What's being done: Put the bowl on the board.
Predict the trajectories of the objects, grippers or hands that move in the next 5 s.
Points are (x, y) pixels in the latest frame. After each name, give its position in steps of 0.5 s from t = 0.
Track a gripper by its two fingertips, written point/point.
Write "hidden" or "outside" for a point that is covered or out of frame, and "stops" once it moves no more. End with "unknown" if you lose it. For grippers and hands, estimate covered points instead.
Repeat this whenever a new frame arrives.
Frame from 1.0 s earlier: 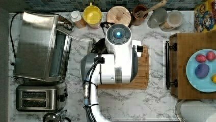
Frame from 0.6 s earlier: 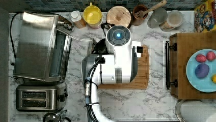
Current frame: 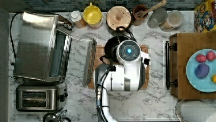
black bowl: (116, 48) (130, 62) (138, 68) (137, 65) (137, 64) (137, 63) (137, 63) hidden hidden hidden hidden
gripper: (127, 62)/(126, 59) (137, 76)/(136, 73) (143, 82)/(143, 79) (143, 80)/(143, 77) (142, 80)/(141, 72) (140, 81)/(139, 72) (140, 80)/(139, 71) (138, 79)/(137, 71) stops

